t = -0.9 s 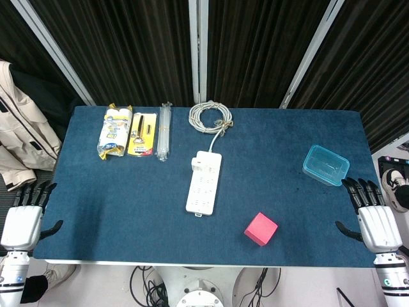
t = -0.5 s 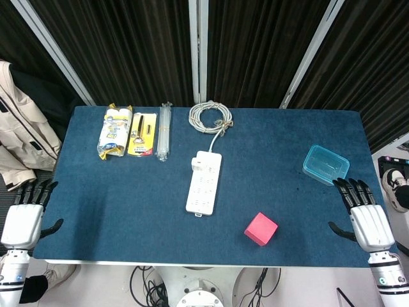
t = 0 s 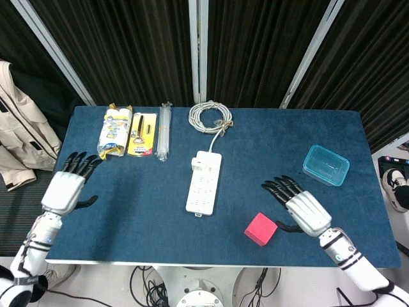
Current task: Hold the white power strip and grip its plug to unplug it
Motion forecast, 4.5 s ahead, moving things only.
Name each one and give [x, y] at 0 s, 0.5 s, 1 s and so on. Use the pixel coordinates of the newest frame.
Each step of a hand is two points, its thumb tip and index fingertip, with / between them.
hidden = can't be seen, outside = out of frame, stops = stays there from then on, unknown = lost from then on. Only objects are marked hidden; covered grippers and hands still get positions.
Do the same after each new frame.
white plug adapter: [198, 164] [198, 164] [198, 164] [198, 164] hidden hidden hidden hidden [193, 159] [190, 155]
left robot hand: [97, 196]/[102, 160] [153, 173]/[167, 145] [183, 180]/[201, 155] [198, 179]/[214, 160] [201, 173]/[209, 165] [201, 171]/[206, 166] [200, 171]/[204, 166] [198, 170]/[202, 165] [195, 165]/[199, 160] [193, 160]/[197, 154]
right robot hand: [275, 222]/[261, 185] [225, 226]/[202, 194] [216, 222]/[195, 192] [213, 222]/[193, 193] [212, 222]/[192, 193] [212, 222]/[192, 193] [212, 221]/[193, 193] [212, 221]/[193, 193] [212, 221]/[194, 192] [213, 219]/[196, 191]

